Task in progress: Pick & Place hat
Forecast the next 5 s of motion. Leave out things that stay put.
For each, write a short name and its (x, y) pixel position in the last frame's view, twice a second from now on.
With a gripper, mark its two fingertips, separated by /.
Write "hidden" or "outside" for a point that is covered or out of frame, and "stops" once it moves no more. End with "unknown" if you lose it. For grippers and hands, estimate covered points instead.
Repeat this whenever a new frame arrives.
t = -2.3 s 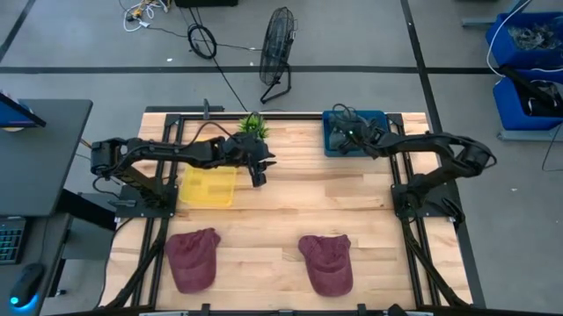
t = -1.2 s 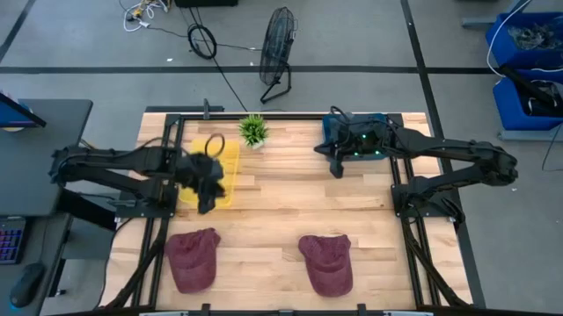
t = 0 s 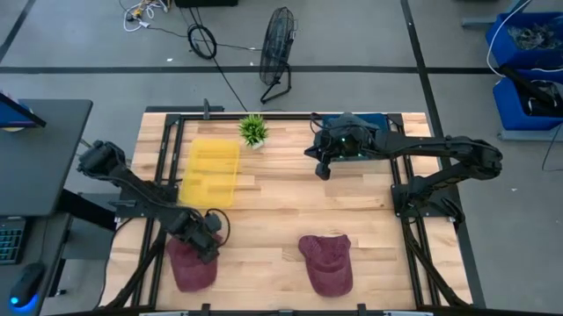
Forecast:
maroon cap: (193, 259) (209, 218) (212, 179) (209, 171) stops
maroon cap: (327, 264) (327, 264) (327, 264) (327, 264) (327, 264) (327, 264) (327, 264) (330, 269) (330, 274) (322, 264) (294, 243)
robot's left gripper: (207, 241)/(209, 245) (210, 203)/(210, 203) (213, 157)/(214, 158) (214, 158)/(214, 158) (220, 161)/(223, 167) (238, 146)/(241, 154) (246, 163)/(249, 171) (251, 175)/(254, 183) (249, 183)/(252, 191) (249, 185)/(252, 194) (274, 221)/(271, 231)
robot's right gripper: (305, 154)/(306, 152) (305, 153)/(305, 152) (306, 149)/(307, 147) (306, 149)/(307, 147) (305, 148)/(306, 146) (304, 184)/(303, 178) (329, 255)/(326, 249) (332, 270)/(331, 265) (329, 272)/(329, 266) (321, 262)/(322, 258) (296, 245)/(296, 245)

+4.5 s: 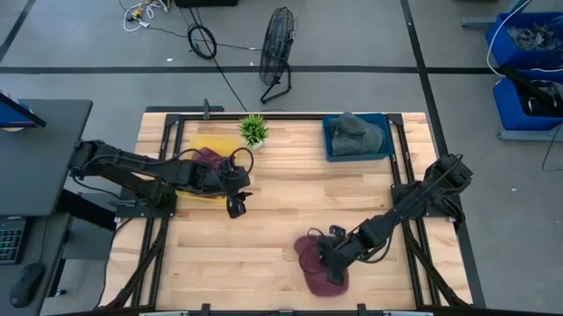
maroon cap: (322, 264) (294, 243) (292, 245) (291, 243) (290, 243) (287, 240) (247, 216) (207, 179) (203, 168) (208, 172) (216, 176)
robot's left gripper: (249, 185)/(252, 194) (274, 221)/(271, 231) (284, 228)/(281, 237) (288, 235)/(285, 244) (286, 233)/(283, 242) (279, 237)/(279, 238) (237, 222)/(237, 222) (209, 183)/(208, 183) (188, 170)/(188, 170) (209, 176)/(209, 176) (209, 171)/(208, 177)
robot's right gripper: (321, 262)/(322, 258) (296, 245)/(296, 245) (292, 244)/(292, 244) (291, 241)/(291, 241) (290, 240)/(290, 240) (287, 237)/(287, 237) (288, 237)/(288, 231) stops

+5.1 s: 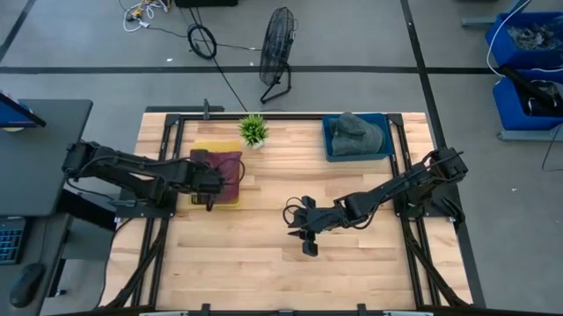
robot's left gripper: (208, 170)/(208, 177) (193, 147)/(199, 156) (192, 153)/(195, 162) (182, 154)/(181, 163) (205, 176)/(205, 185) (215, 178)/(216, 186) stops
robot's right gripper: (289, 234)/(289, 227) (317, 198)/(317, 191) (346, 187)/(345, 180) (371, 167)/(371, 160) (363, 174)/(364, 168) (360, 178)/(361, 172) (355, 193)/(355, 186) stops

